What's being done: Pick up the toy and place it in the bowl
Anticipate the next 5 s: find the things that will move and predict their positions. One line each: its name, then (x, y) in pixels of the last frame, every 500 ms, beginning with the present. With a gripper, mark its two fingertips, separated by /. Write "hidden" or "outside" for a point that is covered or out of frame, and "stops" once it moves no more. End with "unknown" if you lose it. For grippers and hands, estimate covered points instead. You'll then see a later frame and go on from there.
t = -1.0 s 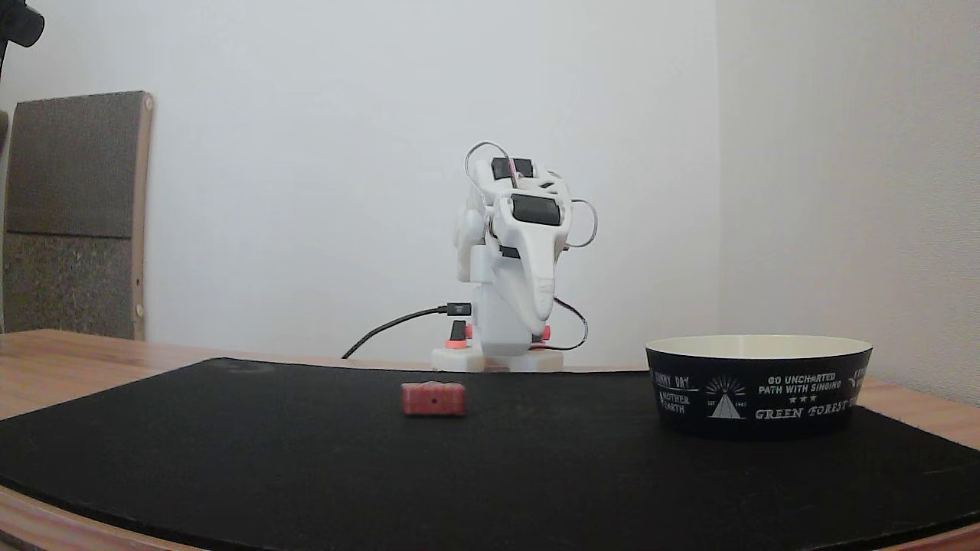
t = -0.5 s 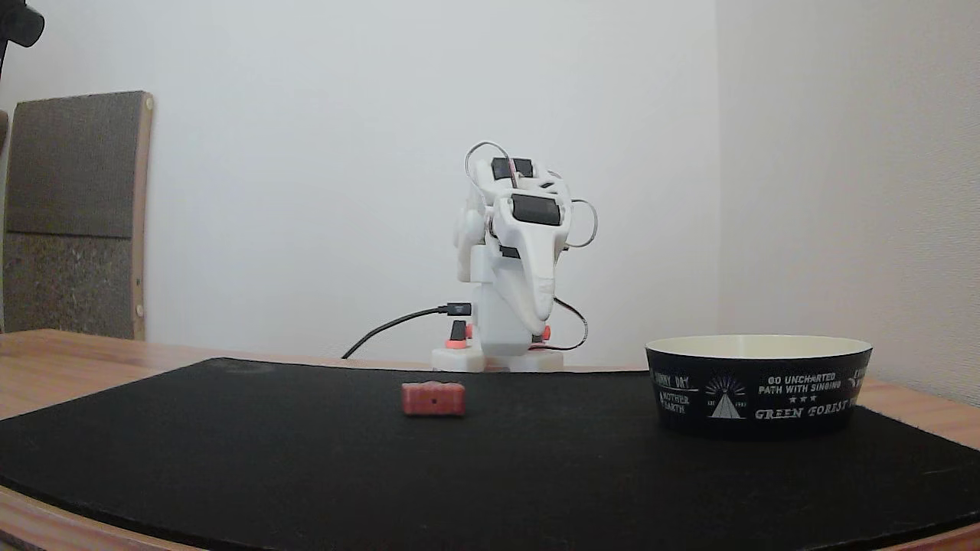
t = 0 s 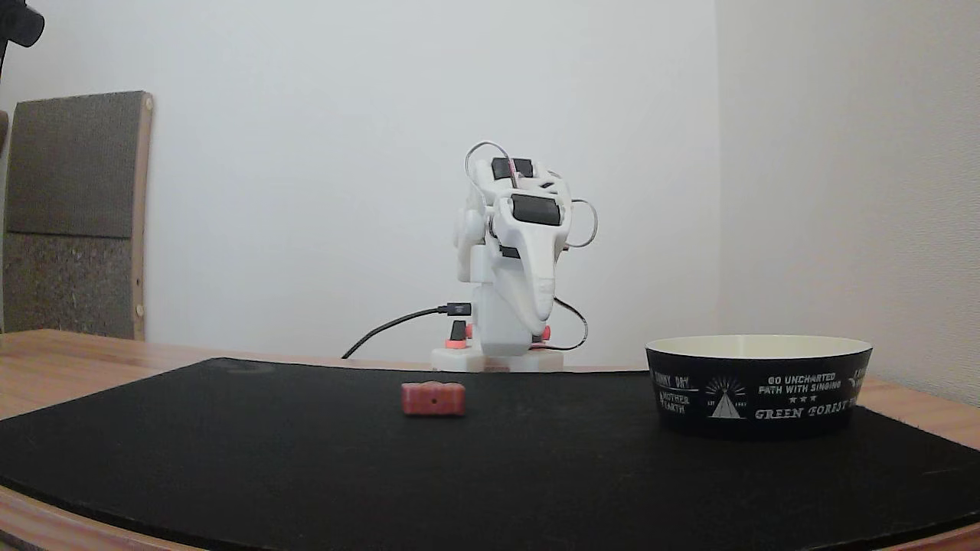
red toy block: (433, 399) (433, 399) (433, 399) (433, 399) (433, 399) (433, 399) (433, 399) (433, 399) (433, 399) (433, 399) (496, 324)
white robot gripper: (544, 318)/(539, 332) (544, 318)/(539, 332) (533, 320)/(523, 337) (507, 324)/(484, 347) (481, 328)/(444, 358) (453, 368)/(425, 383) (453, 403)/(436, 398) (428, 406)/(427, 399) (420, 412)/(424, 401) (419, 416)/(424, 402) (484, 337)/(476, 331)

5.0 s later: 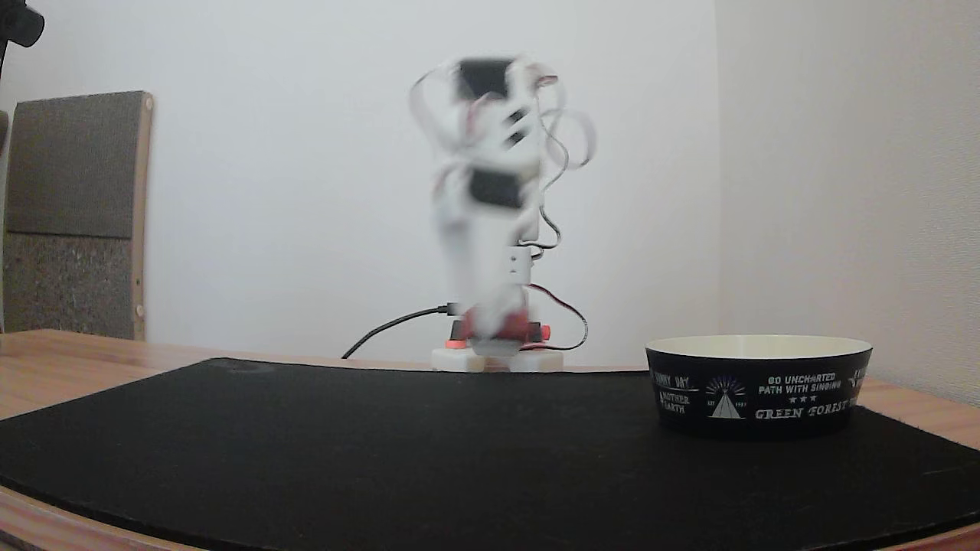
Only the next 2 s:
red toy block: (496, 324) (730, 295) hidden hidden hidden
white robot gripper: (484, 337)/(476, 331) (759, 292)/(709, 317) (755, 234)/(698, 294) (519, 274)/(517, 292) (548, 317)/(547, 329)

